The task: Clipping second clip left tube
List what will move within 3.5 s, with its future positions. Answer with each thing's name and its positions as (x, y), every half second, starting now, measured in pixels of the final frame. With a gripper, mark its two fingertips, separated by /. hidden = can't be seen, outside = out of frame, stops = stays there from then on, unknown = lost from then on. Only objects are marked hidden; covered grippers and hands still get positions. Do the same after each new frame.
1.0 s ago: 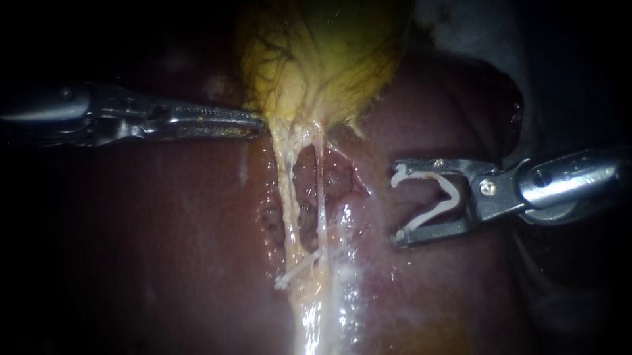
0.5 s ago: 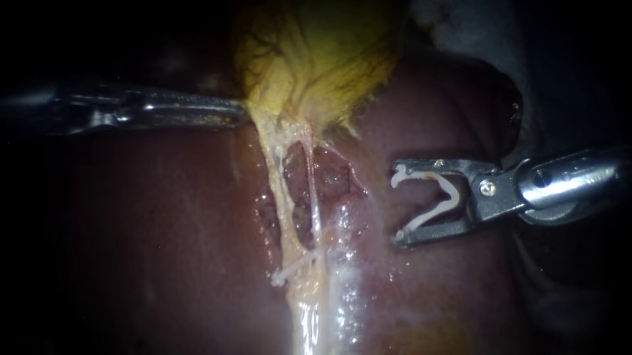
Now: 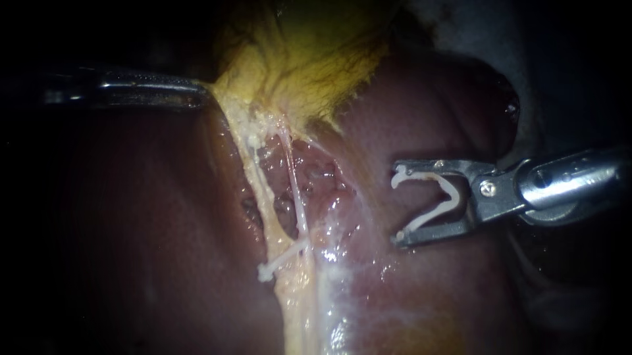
white surgical clip: (427, 202) (378, 214) (350, 219) (322, 224) (300, 234) (281, 246) (272, 259) (264, 261)
right gripper: (394, 167)/(396, 243) (345, 183)/(352, 256) (320, 193)/(327, 259) (295, 202)/(302, 261) (273, 217)/(283, 272) (253, 234)/(267, 285) (241, 251)/(257, 295) (232, 262)/(243, 289)

